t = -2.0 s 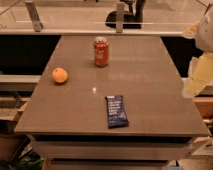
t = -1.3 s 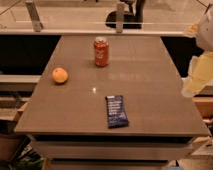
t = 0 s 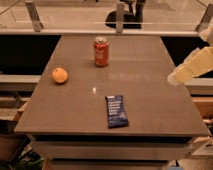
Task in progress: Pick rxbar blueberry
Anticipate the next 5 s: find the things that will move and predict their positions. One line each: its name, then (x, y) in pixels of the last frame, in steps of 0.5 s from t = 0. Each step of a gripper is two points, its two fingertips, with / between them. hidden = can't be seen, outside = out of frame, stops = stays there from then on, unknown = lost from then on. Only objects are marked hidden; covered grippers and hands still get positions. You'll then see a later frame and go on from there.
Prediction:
robot gripper: (171, 80)/(201, 35) (170, 78)/(202, 34) (162, 77)/(198, 37) (150, 76)/(192, 42) (138, 76)/(186, 47) (136, 72)/(188, 48) (128, 67)/(194, 53) (121, 66)/(192, 63) (110, 69)/(182, 73) (102, 75)/(169, 81) (98, 84)/(162, 90)

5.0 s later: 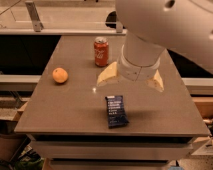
blue RXBAR snack bar: (116, 111) (116, 111) (116, 111) (116, 111) (116, 111) (116, 111) (116, 111) (116, 111) (116, 111) (116, 111) (125, 107)
robot gripper: (98, 84)/(162, 90) (98, 93)/(158, 95) (96, 98)/(152, 95) (91, 100)/(146, 92) (89, 102)/(144, 94) (89, 105)/(143, 99) (88, 107)/(142, 104) (87, 108)/(142, 107) (92, 110)/(140, 108) (99, 111)/(139, 108) (116, 110)/(135, 108)

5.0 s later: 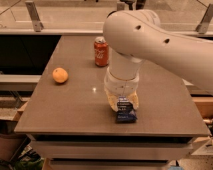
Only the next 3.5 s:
blue RXBAR snack bar: (125, 107) (123, 106) (122, 105) (124, 100) (126, 96) (128, 91) (129, 85) (131, 81)
robot gripper: (116, 110)/(135, 108) (114, 110)/(132, 108) (113, 109)/(130, 108) (116, 104)/(133, 103) (119, 98)/(136, 98) (122, 93)/(138, 94) (125, 87)/(141, 89) (127, 83)/(142, 84)

